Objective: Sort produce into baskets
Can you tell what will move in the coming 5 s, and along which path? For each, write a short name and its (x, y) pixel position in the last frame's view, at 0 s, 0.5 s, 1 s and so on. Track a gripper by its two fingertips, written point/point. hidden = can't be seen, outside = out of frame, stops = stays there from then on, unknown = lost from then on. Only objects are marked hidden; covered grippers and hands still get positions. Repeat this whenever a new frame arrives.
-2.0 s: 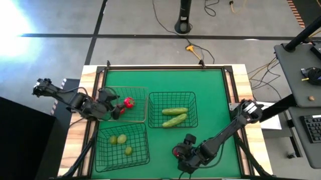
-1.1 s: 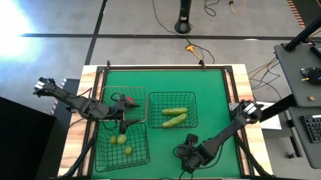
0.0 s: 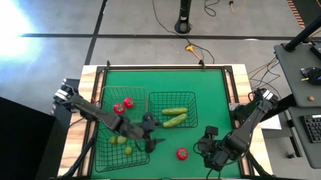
red tomato: (182, 154) (182, 154) (182, 154) (176, 147) (171, 139) (162, 131) (144, 119) (127, 108) (125, 102) (130, 110) (136, 109)
robot's left gripper: (163, 126)/(165, 140) (175, 146)/(177, 161) (183, 149)/(186, 162) (184, 148)/(188, 160) (186, 148)/(190, 158) (160, 126)/(168, 134) (133, 106)/(142, 113) (113, 102)/(120, 107) (122, 103)/(130, 106) (123, 101)/(132, 105) (125, 92)/(135, 98)
robot's right gripper: (200, 155)/(201, 140) (201, 155)/(201, 139) (203, 158)/(203, 143) (209, 166)/(208, 151) (210, 167)/(209, 152) (208, 165)/(206, 150) (204, 165)/(203, 150) (191, 154)/(191, 139) (184, 151)/(183, 137) (184, 146)/(184, 132) (186, 139)/(186, 125)

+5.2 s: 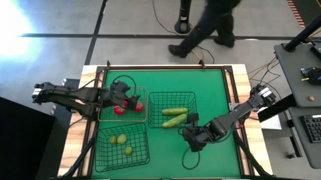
robot's left gripper: (131, 89)/(140, 96) (129, 83)/(136, 89) (129, 92)/(129, 92) (120, 92)/(120, 92) (125, 95)/(125, 95) (123, 94)/(123, 94) (123, 98)/(123, 98) (125, 100)/(125, 100) (125, 95)/(125, 95) (125, 98)/(125, 98) (127, 99)/(127, 99)
robot's right gripper: (185, 137)/(184, 124) (176, 122)/(176, 119) (173, 119)/(173, 118) (190, 95)/(190, 95) (193, 99)/(193, 99) (200, 102)/(200, 102) (203, 101)/(203, 100) (207, 104)/(207, 104) (204, 105)/(204, 105) stops

